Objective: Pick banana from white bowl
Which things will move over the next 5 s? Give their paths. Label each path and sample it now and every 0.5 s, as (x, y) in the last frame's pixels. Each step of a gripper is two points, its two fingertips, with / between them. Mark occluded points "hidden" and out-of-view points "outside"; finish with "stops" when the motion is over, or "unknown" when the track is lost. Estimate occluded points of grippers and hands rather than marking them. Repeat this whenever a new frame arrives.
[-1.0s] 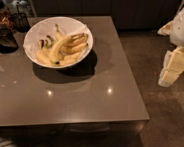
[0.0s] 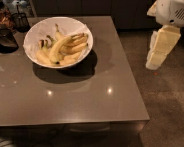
white robot gripper with yellow fingers: (152, 67)/(148, 13) (138, 53)/(133, 1) (127, 46)/(124, 0) (114, 46)/(106, 2) (101, 45)/(88, 5) (92, 45)/(74, 7) (88, 43)/(67, 7) (83, 40)/(59, 7) (77, 40)/(51, 11) (74, 42)/(51, 17) (72, 46)/(52, 24)

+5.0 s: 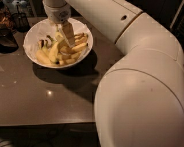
curved yellow banana: (62, 45) (62, 45) (62, 45) (62, 45) (62, 46) (64, 46) (65, 47) (62, 45) (62, 45) (58, 50) (55, 57)
white robot gripper with yellow fingers: (72, 46)/(52, 24) (71, 50)/(52, 30) (70, 54)/(53, 35) (71, 55)/(57, 40) (71, 53)/(59, 41) (70, 51)/(62, 40) (70, 48)/(64, 40) (69, 46)/(63, 38) (68, 46)/(62, 38) (65, 51)/(59, 42) (63, 57)/(57, 48)

